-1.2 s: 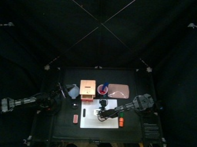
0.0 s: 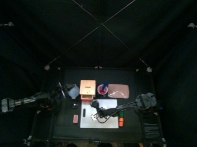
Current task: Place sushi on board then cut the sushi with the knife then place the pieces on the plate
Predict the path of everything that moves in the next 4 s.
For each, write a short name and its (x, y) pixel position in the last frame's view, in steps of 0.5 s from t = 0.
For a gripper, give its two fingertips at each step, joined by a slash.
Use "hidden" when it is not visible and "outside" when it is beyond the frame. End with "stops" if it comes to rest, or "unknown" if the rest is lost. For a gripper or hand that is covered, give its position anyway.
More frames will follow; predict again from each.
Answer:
right gripper: (97, 115)/(105, 110) (99, 116)/(103, 108) (102, 112)/(102, 102) (104, 105)/(104, 96) (103, 101)/(104, 92) (102, 96)/(103, 88) (101, 94)/(103, 86) (102, 92)/(103, 87) (102, 91)/(103, 88)

